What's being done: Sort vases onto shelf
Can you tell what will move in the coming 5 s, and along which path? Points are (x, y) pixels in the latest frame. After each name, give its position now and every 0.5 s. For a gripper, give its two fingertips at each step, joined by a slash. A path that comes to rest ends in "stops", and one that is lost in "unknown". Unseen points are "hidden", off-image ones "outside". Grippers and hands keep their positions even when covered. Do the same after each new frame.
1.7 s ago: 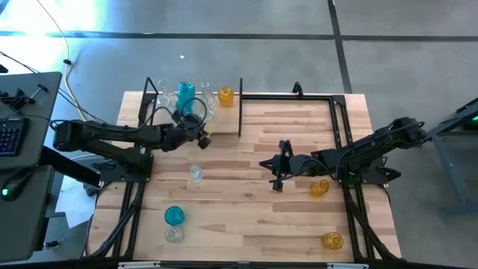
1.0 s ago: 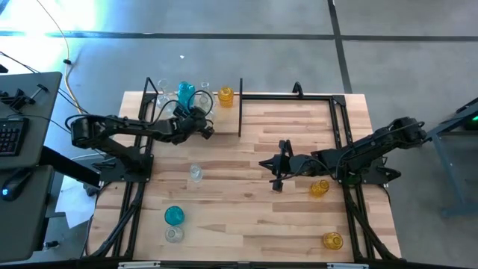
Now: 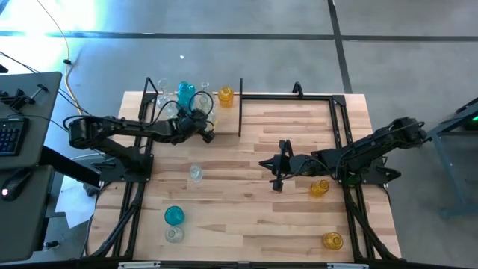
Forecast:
amber glass vase: (320, 188) (320, 188) (320, 188) (320, 188) (320, 188) (320, 188) hidden hidden (320, 188) hidden (300, 184)
robot's left gripper: (206, 118)/(206, 118) (205, 115)/(205, 115) (204, 114)/(204, 114) (204, 111)/(204, 111) (208, 115)/(208, 115) (221, 134)/(221, 134) (227, 150)/(227, 150) stops
robot's right gripper: (259, 164)/(259, 164) (259, 164)/(259, 164) (259, 164)/(259, 164) (259, 164)/(259, 164) (259, 164)/(259, 164) (261, 172)/(261, 172) (284, 181)/(284, 181) (314, 190)/(320, 183) (318, 187)/(330, 180) (315, 186)/(321, 182) (302, 182)/(306, 178)

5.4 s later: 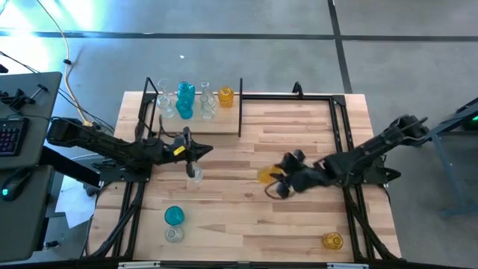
amber glass vase: (270, 174) (243, 163) (230, 159) (229, 157) hidden (232, 157) (231, 154) (230, 151) (229, 147) (227, 143) (223, 126)
robot's left gripper: (213, 148)/(213, 148) (209, 147)/(209, 147) (210, 148)/(210, 148) (210, 148)/(210, 148) (210, 148)/(210, 148) (212, 152)/(212, 152) (218, 149)/(219, 152) (223, 142)/(228, 151) (228, 139)/(233, 147) (229, 139)/(233, 144) (219, 116)/(224, 121)
robot's right gripper: (271, 173)/(274, 168) (241, 160)/(242, 154) (229, 158)/(230, 152) (228, 154)/(231, 147) (226, 156)/(229, 146) (237, 163)/(238, 154) (237, 162)/(238, 161) (235, 159)/(235, 159) (235, 167)/(235, 167) (237, 172)/(238, 172) (239, 177)/(239, 177)

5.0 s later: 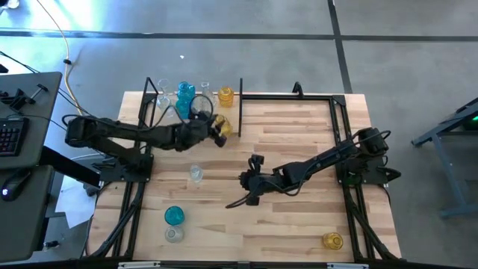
amber glass vase: (223, 126) (223, 114) (225, 105) (226, 104) (226, 102) (226, 107) stops
robot's left gripper: (219, 116)/(224, 121) (219, 104)/(224, 108) (224, 102)/(229, 106) (222, 101)/(229, 106) (221, 97)/(229, 102) (222, 116)/(226, 120) (222, 115)/(222, 115) (222, 113)/(222, 113) (231, 122)/(231, 122) (231, 116)/(231, 116) (230, 114)/(230, 114)

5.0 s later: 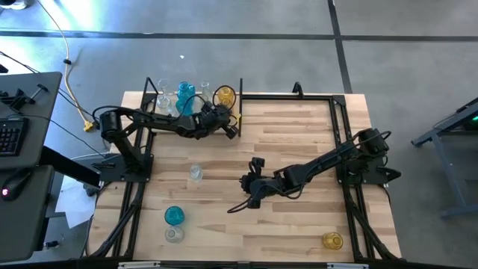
round amber glass vase: (332, 241) (332, 241) (332, 241) hidden hidden (332, 241) hidden hidden hidden hidden (233, 160)
robot's left gripper: (229, 114)/(229, 114) (230, 113)/(230, 113) (235, 131)/(235, 131) (230, 143)/(230, 143) (229, 146)/(229, 146) (229, 147)/(229, 147) (229, 148)/(229, 148) (228, 148)/(228, 148) (219, 148)/(219, 148) stops
robot's right gripper: (240, 180)/(240, 180) (240, 180)/(240, 180) (255, 190)/(255, 190) (310, 226)/(311, 225) (334, 238)/(343, 231) (329, 246)/(340, 237) (332, 245)/(342, 239) (324, 234)/(328, 228) (279, 197)/(281, 190) (246, 164)/(246, 158) (239, 161)/(239, 155)

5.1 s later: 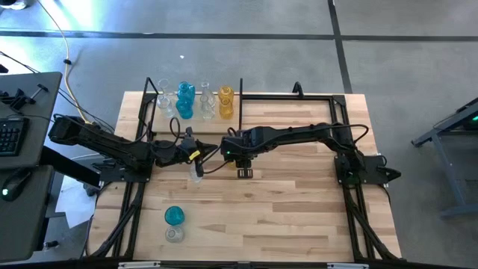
round amber glass vase: (233, 160) (232, 160) (232, 160) (232, 160) (232, 160) (234, 161) (235, 162) (235, 162) (234, 161) (229, 148) (224, 129)
robot's left gripper: (218, 147)/(218, 147) (218, 147)/(218, 147) (218, 148)/(218, 148) (218, 148)/(218, 148) (219, 149)/(219, 149) (225, 150)/(228, 156) (229, 149)/(234, 159) (232, 154)/(237, 164) (238, 154)/(242, 164) (234, 146)/(237, 152) (224, 118)/(229, 122)
robot's right gripper: (239, 161)/(239, 155) (240, 164)/(240, 158) (238, 164)/(238, 154) (242, 162)/(242, 152) (245, 174)/(245, 173) (254, 178)/(254, 178) stops

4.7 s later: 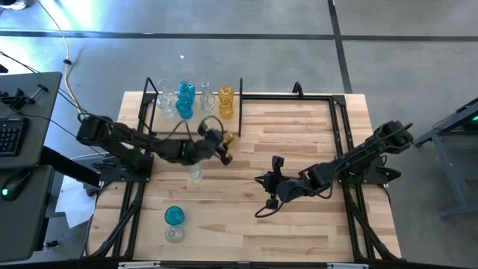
round amber glass vase: (226, 140) (223, 121) (224, 120) (224, 120) (224, 120) (224, 120) (223, 121) stops
robot's left gripper: (229, 133)/(233, 138) (223, 114)/(228, 118) (222, 112)/(228, 116) (221, 111)/(227, 115) (221, 111)/(228, 116) (220, 110)/(229, 116) (229, 110)/(237, 119) (221, 129)/(222, 130) (209, 135)/(209, 135) (209, 125)/(209, 125) (214, 123)/(214, 123)

